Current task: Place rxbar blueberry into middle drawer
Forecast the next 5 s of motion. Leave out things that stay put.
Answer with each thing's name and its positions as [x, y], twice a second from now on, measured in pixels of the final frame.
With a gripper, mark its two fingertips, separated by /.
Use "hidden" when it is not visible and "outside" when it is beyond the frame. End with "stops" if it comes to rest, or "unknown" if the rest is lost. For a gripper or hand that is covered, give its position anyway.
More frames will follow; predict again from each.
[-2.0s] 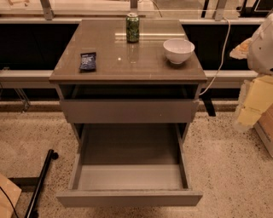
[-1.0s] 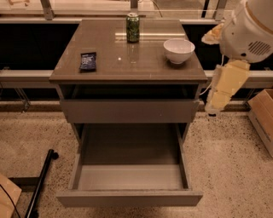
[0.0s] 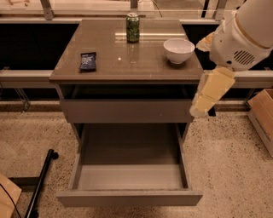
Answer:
robot gripper with yellow fingers: [195, 114]/[197, 46] [164, 102]/[170, 41] [134, 91]/[143, 35] [128, 92]/[137, 38] [122, 92]/[131, 40] [104, 81]/[119, 34] [90, 74]/[107, 31] [91, 75]/[108, 33] [83, 74]/[102, 35] [75, 71]/[95, 38] [76, 68]/[92, 44]

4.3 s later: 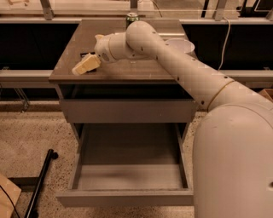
robot gripper with yellow fingers: [75, 72]/[96, 37] [76, 69]/[93, 42] [77, 66]/[91, 47] [78, 63]/[89, 52] stops

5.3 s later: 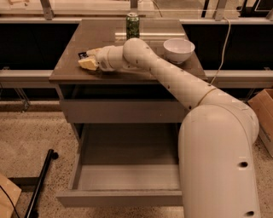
dark blue rxbar blueberry: [87, 60] [90, 59] [90, 59] [90, 59] [90, 59] [90, 59] [91, 58] [91, 59] [94, 58] [98, 57] [100, 55]
robot gripper with yellow fingers: [79, 62]/[87, 52] [75, 70]/[95, 49] [75, 72]/[103, 45] [77, 72]/[109, 43] [79, 71]/[112, 45] [81, 69]/[109, 47] [84, 64]/[100, 51] [87, 60]/[93, 54] [88, 58]/[93, 53] [90, 55]/[94, 51] [92, 53]/[96, 48]

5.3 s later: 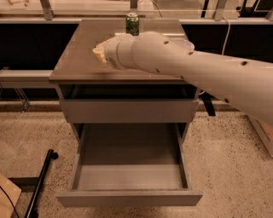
dark blue rxbar blueberry: [102, 54] [106, 72] [118, 101] [135, 118] [139, 124] [138, 130] [137, 143] [140, 153] [139, 162] [136, 169] [133, 176]
robot gripper with yellow fingers: [93, 51]/[97, 46] [96, 70]/[100, 65] [108, 99]/[112, 95] [129, 115]/[132, 111] [134, 120]/[137, 117] [133, 127]/[136, 123] [133, 140]/[136, 137] [137, 150]/[139, 147] [136, 154]/[141, 150] [133, 156]/[142, 150] [131, 158]/[143, 150]

